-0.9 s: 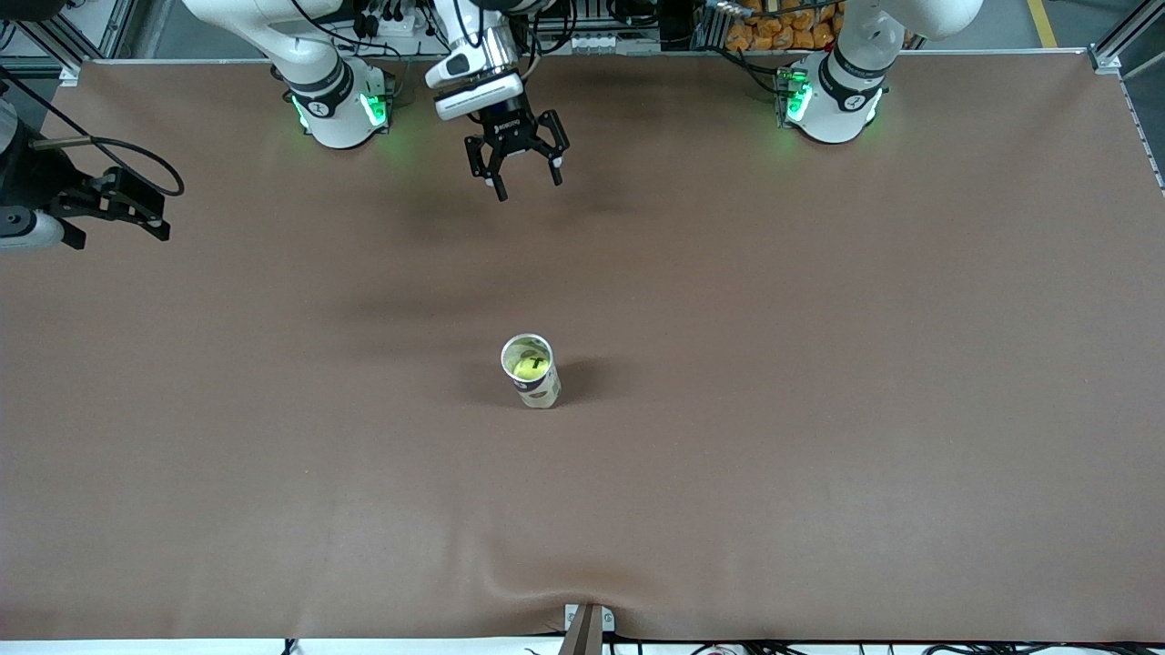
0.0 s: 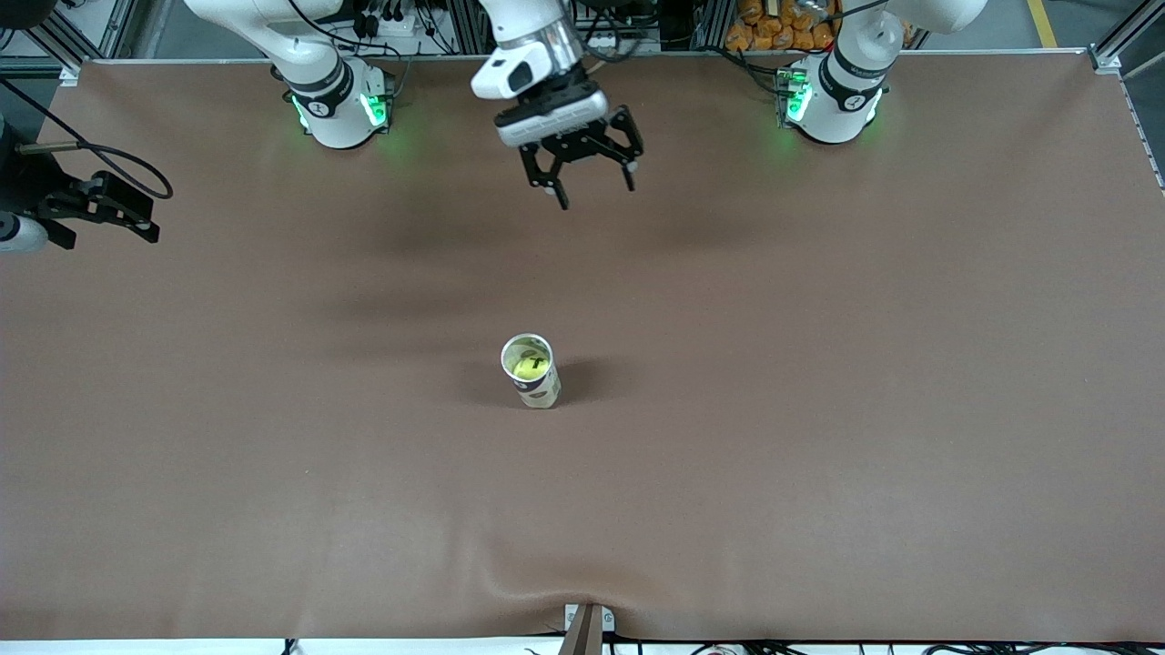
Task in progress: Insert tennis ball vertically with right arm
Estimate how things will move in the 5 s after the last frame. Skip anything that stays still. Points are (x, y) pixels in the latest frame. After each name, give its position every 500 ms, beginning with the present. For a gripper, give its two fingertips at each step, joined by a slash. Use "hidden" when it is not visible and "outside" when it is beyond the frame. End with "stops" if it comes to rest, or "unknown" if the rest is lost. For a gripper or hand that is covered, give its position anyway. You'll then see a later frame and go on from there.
robot's left gripper: (567, 206)/(628, 189) (666, 219)/(740, 207) (795, 235)/(881, 230) (900, 264)/(989, 260) (994, 280)/(1083, 281) (977, 276)/(1063, 280) (974, 269)/(1058, 272) (980, 258)/(1061, 259) (1009, 265)/(1090, 261) (1017, 256)/(1100, 256) (1013, 246)/(1097, 247)
robot's right gripper: (77, 242)/(154, 236) (72, 236)/(148, 232) (57, 234)/(136, 229) (44, 232)/(125, 227) stops

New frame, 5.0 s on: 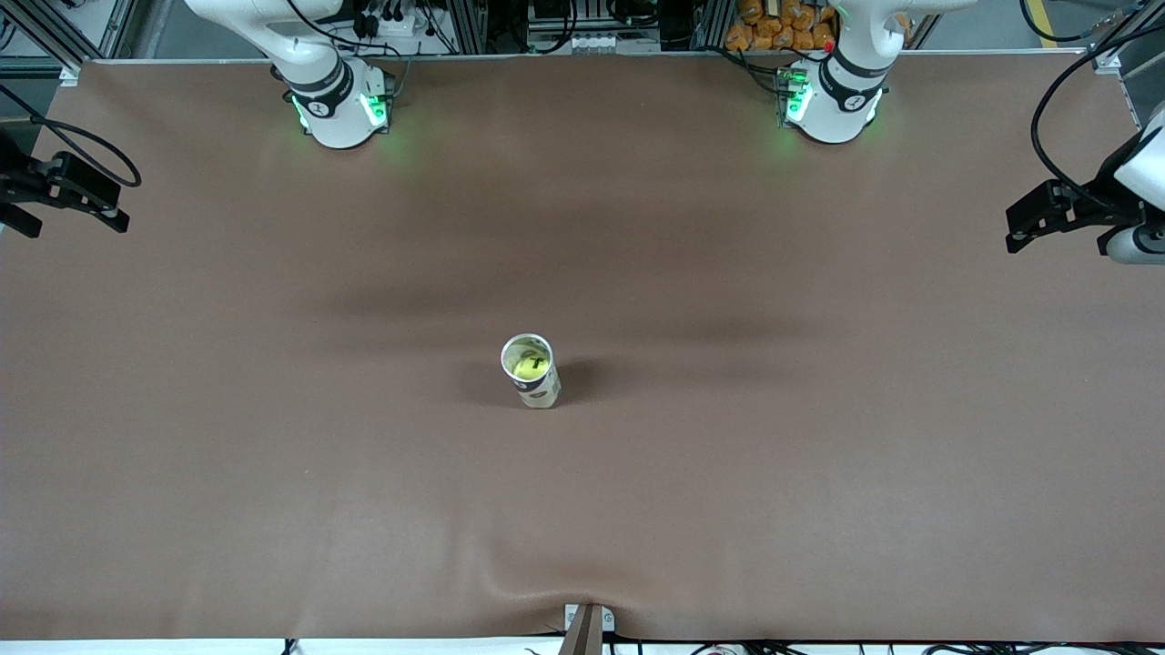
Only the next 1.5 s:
robot's left gripper: (1013, 247)/(1097, 247) (995, 235)/(1076, 234) (986, 229)/(1066, 227) (973, 220)/(1053, 216)

